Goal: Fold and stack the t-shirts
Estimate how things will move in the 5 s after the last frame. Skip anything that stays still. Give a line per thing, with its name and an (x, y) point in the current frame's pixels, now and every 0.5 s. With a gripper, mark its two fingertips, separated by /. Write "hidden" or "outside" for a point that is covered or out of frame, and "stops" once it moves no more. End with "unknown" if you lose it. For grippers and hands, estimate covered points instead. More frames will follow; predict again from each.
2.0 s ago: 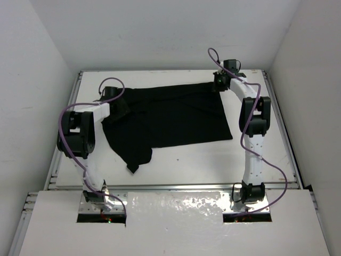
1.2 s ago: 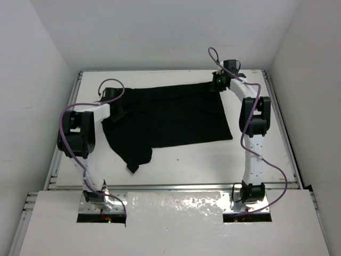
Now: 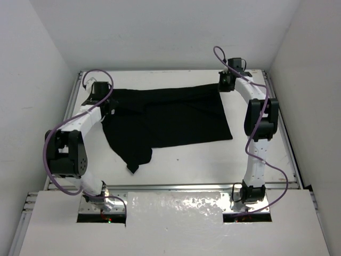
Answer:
black t-shirt: (163, 119) (162, 119) (162, 119) (162, 119) (161, 119) (159, 121) (159, 127) (160, 127) (161, 127) (163, 128) (163, 130)
left gripper: (117, 105)/(113, 108) (116, 109)/(112, 114) (119, 110)/(110, 120) (118, 90)/(109, 99) (119, 91)/(109, 98) (117, 93)/(109, 100) (119, 94)/(109, 103) (121, 91)/(114, 98) (120, 89)/(114, 96) (118, 85)/(110, 94) (121, 85)/(107, 99)
right gripper: (219, 90)/(223, 91) (220, 91)/(225, 92) (219, 95)/(225, 95) (213, 88)/(223, 89) (206, 89)/(217, 91) (213, 99)/(221, 102) (216, 105)/(224, 107) (213, 98)/(222, 101) (214, 95)/(223, 99) (214, 87)/(224, 90) (203, 90)/(218, 94)

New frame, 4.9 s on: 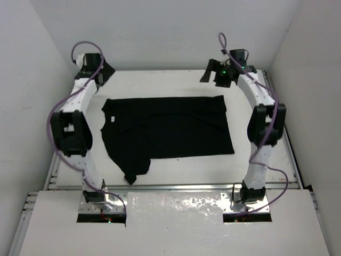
left gripper: (115, 71)/(102, 85) (140, 129)/(123, 140) (152, 164)/(127, 172) (149, 172)/(126, 176) (139, 175)/(130, 176) (137, 174)/(131, 175) (137, 153)/(132, 153) (130, 141)/(126, 142) (129, 140)/(125, 141) (128, 142)/(124, 143) (127, 142)/(123, 143)
right gripper: (201, 81)/(217, 85) (210, 119)/(222, 122) (211, 135)/(223, 137) (209, 135)/(221, 137) (208, 135)/(221, 138) (208, 136)/(221, 138) (208, 138)/(221, 140) (214, 146)/(227, 147) (224, 152)/(237, 155) (227, 153)/(235, 155) (229, 152)/(233, 153)

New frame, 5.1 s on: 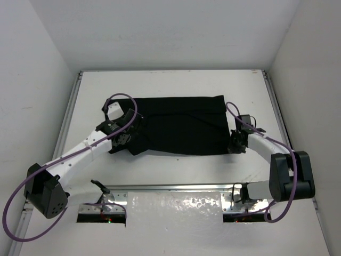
black t-shirt: (167, 125) (167, 121) (166, 118) (166, 117) (166, 117) (166, 117) (166, 117) (171, 122) (179, 127) (184, 129) (177, 130)
left gripper: (127, 142)/(123, 143) (126, 132)/(122, 133) (126, 115)/(122, 116) (131, 107)/(125, 109) (129, 89)/(117, 98) (125, 123)/(108, 143) (125, 129)/(112, 144) (119, 121)/(110, 133) (135, 105)/(125, 115) (153, 90)/(142, 98) (162, 78)/(149, 88)
right gripper: (229, 151)/(233, 153) (228, 138)/(232, 139) (225, 122)/(229, 123) (222, 117)/(228, 118) (217, 100)/(228, 103) (188, 118)/(200, 115) (162, 122)/(173, 117) (176, 125)/(189, 122) (185, 138)/(199, 136) (185, 145)/(199, 144) (167, 147)/(185, 151)

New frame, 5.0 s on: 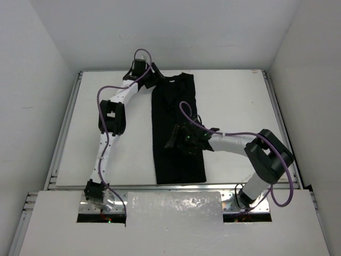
left gripper: (163, 77)/(149, 87) (157, 70)/(140, 81) (170, 88)/(155, 96) (169, 95)/(159, 99) (174, 95)/(163, 99) (186, 105)/(171, 108) (173, 91)/(155, 101) (159, 102)/(143, 114) (164, 137)/(151, 143) (164, 147)/(153, 152) (166, 145)/(153, 150)
right gripper: (166, 147)/(184, 151) (164, 130)/(180, 135) (192, 129)/(207, 132) (196, 135)/(211, 138) (195, 137)/(209, 139) (195, 138)/(210, 140) (194, 124)/(207, 126) (189, 108)/(202, 109) (189, 100)/(199, 100) (189, 95)/(198, 95) (191, 96)/(199, 96)

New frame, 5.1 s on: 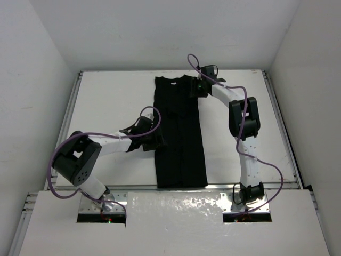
left gripper: (166, 145)/(153, 150) (166, 145)/(153, 149) (166, 145)/(153, 149) (166, 145)/(153, 149) (166, 145)/(153, 149) (165, 145)/(152, 150) (154, 146)/(145, 154) (153, 151)/(139, 158) (152, 154)/(138, 162) stops
right gripper: (191, 97)/(199, 97) (190, 93)/(198, 93) (192, 95)/(198, 95) (193, 94)/(198, 94) (194, 87)/(198, 87) (192, 88)/(201, 88) (186, 102)/(200, 102) (176, 141)/(188, 140) (175, 141)/(184, 140) stops

